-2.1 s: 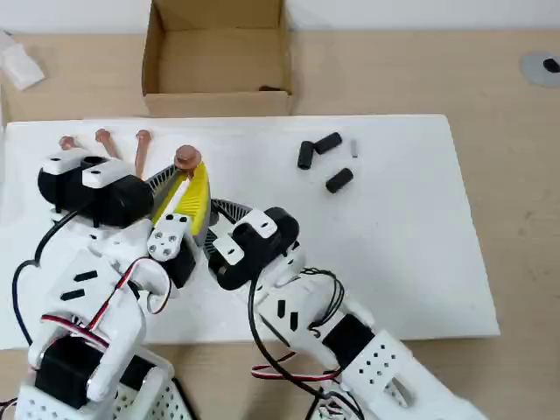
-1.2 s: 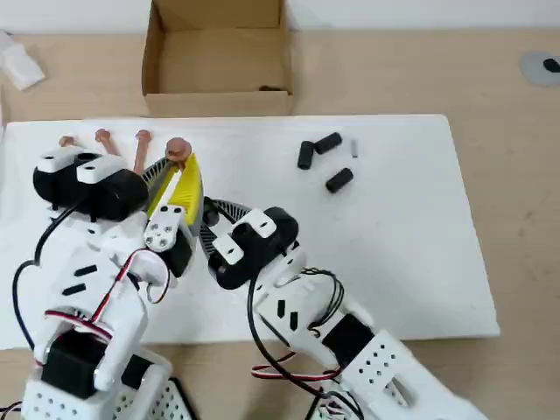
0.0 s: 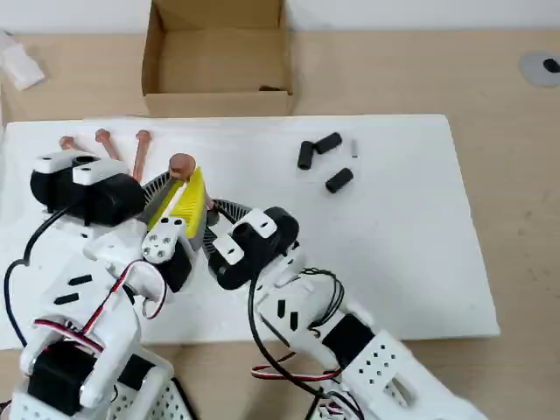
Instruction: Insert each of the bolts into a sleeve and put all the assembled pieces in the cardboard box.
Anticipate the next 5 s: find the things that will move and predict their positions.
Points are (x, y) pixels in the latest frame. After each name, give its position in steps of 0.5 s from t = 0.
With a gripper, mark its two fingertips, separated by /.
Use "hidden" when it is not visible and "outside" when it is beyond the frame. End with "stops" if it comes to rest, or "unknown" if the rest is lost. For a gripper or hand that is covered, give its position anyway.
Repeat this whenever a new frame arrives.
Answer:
copper bolt: (193, 183) (194, 184) (192, 183) (195, 185) (201, 190) (203, 201) (212, 220) (234, 166) hidden hidden hidden
left gripper: (179, 177)/(199, 168) (180, 178)/(200, 169) (178, 176)/(198, 168) (182, 179)/(201, 170) (189, 184)/(207, 176) (191, 194)/(208, 186) (183, 207)/(215, 213) (117, 187)/(132, 188) (91, 190)/(98, 190) (93, 201)/(100, 201) (92, 205)/(99, 205)
right gripper: (200, 218)/(214, 200) (200, 218)/(214, 200) (198, 218)/(213, 201) (199, 218)/(213, 201) (199, 217)/(214, 201) (199, 218)/(214, 201) (200, 219)/(215, 203) (225, 169)/(240, 155) (233, 88)/(249, 78) (237, 56)/(253, 48) (241, 66)/(260, 59)

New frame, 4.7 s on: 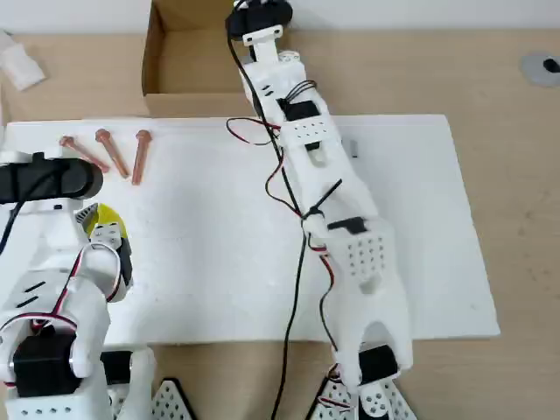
left gripper: (95, 204)/(101, 204) (90, 206)/(97, 206) (86, 208)/(93, 208) (84, 203)/(95, 202) (53, 178)/(62, 175) (38, 174)/(49, 170) (36, 182)/(52, 175) (43, 176)/(60, 166) (49, 171)/(66, 159) (55, 167)/(72, 154) (57, 156)/(73, 140)
right gripper: (240, 61)/(255, 54) (242, 70)/(263, 62) (243, 78)/(272, 69) (256, 90)/(286, 81) (281, 111)/(310, 102) (295, 135)/(323, 127) (297, 146)/(325, 138) stops

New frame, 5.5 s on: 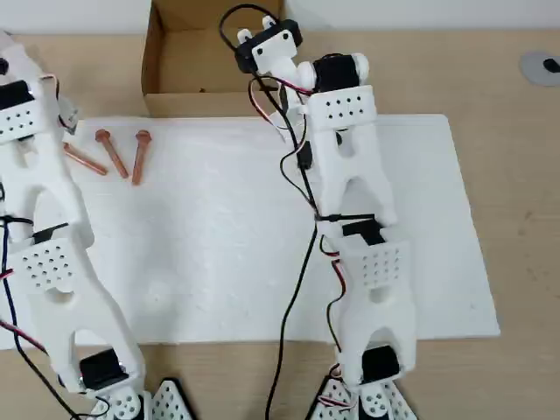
copper bolt: (80, 157) (79, 163) (79, 163) (80, 163) (80, 163) (79, 170) (75, 174) (62, 138) (85, 166) (85, 187) (84, 193)
left gripper: (57, 157)/(71, 139) (63, 166)/(72, 153) (50, 163)/(59, 147) (53, 164)/(63, 147) (58, 164)/(67, 151) (62, 170)/(71, 160) (63, 174)/(71, 165) (48, 129)/(59, 123) (74, 155)/(87, 150) (75, 178)/(91, 172) (75, 186)/(91, 179)
right gripper: (296, 149)/(324, 141) (296, 149)/(324, 141) (296, 149)/(324, 141) (296, 149)/(324, 141) (296, 149)/(324, 141) (296, 149)/(324, 141) (296, 149)/(324, 141) (295, 146)/(326, 142) (291, 156)/(321, 150) stops

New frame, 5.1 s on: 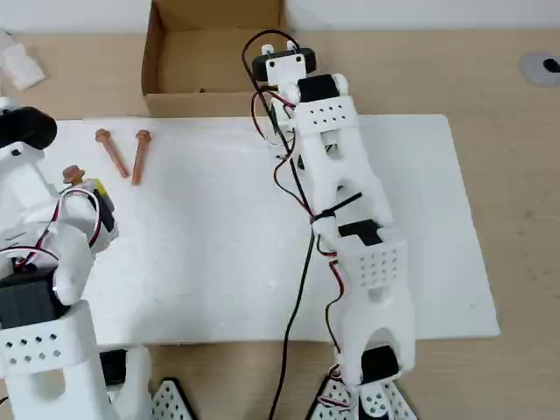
right gripper: (290, 158)/(319, 154) (290, 160)/(318, 156) (295, 159)/(324, 155) (293, 161)/(321, 156) (292, 156)/(318, 152) (292, 159)/(315, 156) (292, 159)/(313, 156) (292, 159)/(312, 156) (288, 146)/(307, 142) (281, 124)/(299, 118) (280, 115)/(298, 109)

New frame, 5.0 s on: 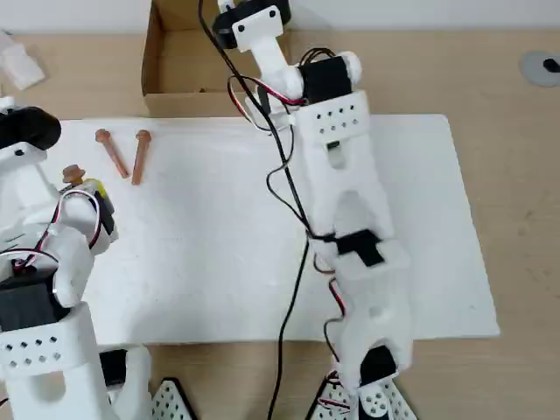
copper bolt: (84, 193) (84, 193) (85, 195) (86, 196) (86, 196) (92, 195) (108, 193) (132, 185) (152, 163) (158, 150) (178, 167)
black sleeve: hidden hidden hidden (297, 137) (314, 174) (324, 201) (311, 204) (285, 207) (240, 214) (213, 223) (213, 223)
left gripper: (74, 186)/(91, 179) (74, 186)/(91, 179) (75, 188)/(91, 181) (76, 189)/(92, 183) (76, 189)/(92, 183) (82, 188)/(98, 182) (98, 185)/(114, 180) (122, 177)/(138, 173) (141, 153)/(158, 149) (144, 140)/(162, 133) (162, 157)/(181, 148)
right gripper: (280, 115)/(298, 109) (291, 115)/(309, 107) (291, 129)/(309, 120) (293, 145)/(310, 136) (308, 181)/(326, 171) (317, 206)/(335, 196) (304, 210)/(321, 199) (277, 213)/(293, 201) (231, 221)/(247, 205) (204, 230)/(220, 212) (205, 230)/(221, 212)

